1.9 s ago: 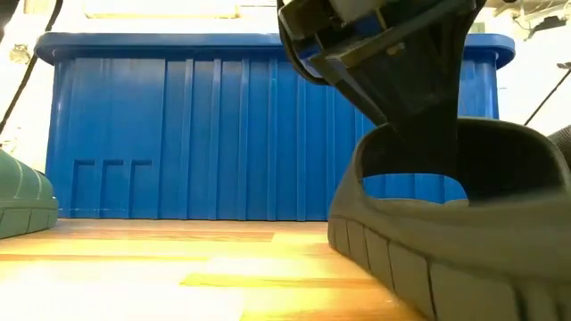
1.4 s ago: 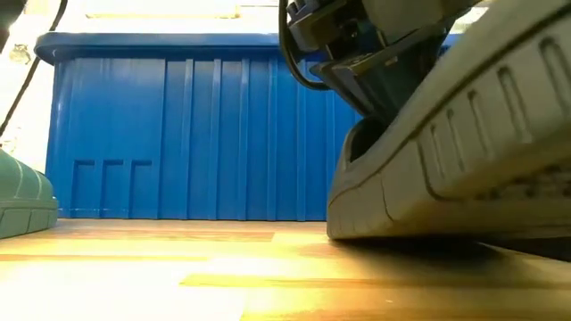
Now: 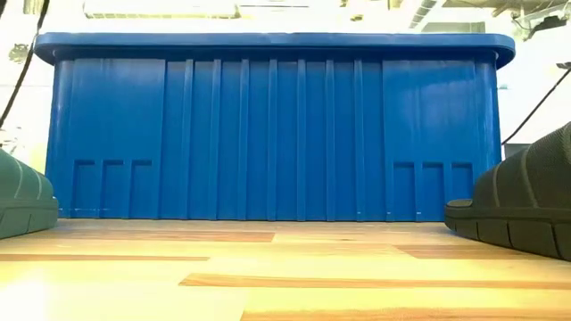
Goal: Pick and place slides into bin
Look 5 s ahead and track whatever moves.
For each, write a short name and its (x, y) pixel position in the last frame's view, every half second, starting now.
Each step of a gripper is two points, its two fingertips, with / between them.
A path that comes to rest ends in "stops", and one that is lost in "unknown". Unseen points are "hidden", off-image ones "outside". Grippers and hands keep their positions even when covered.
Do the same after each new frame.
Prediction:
black slide sandal: hidden (264, 21) (301, 43) hidden hidden hidden hidden hidden hidden hidden hidden
left gripper: outside outside (294, 49)/(288, 43) (303, 94)/(294, 89) outside outside outside outside outside outside outside

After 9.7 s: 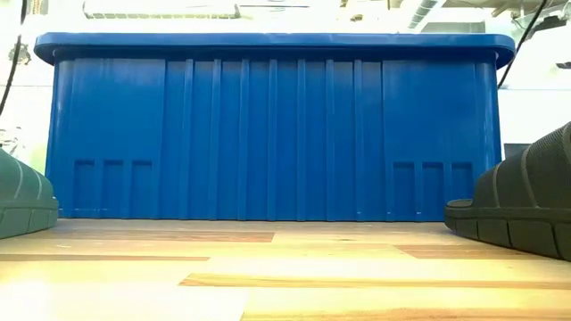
black slide sandal: (525, 201) (525, 201) (522, 197) (515, 167) (510, 105) (473, 37) hidden (325, 18) (328, 36) hidden hidden
right gripper: outside outside (564, 123)/(569, 132) outside outside outside outside outside (330, 34)/(339, 31) (347, 68)/(356, 65) outside

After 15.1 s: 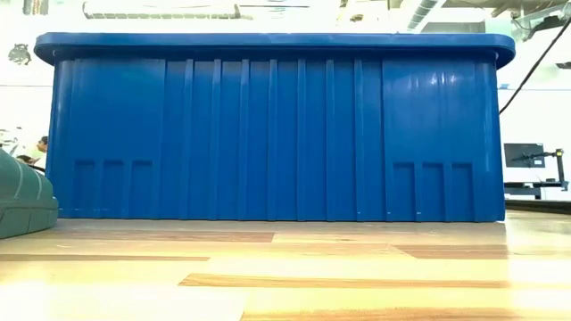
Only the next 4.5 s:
green slide sandal: hidden hidden hidden hidden hidden (14, 52) hidden hidden (252, 10) (202, 18)

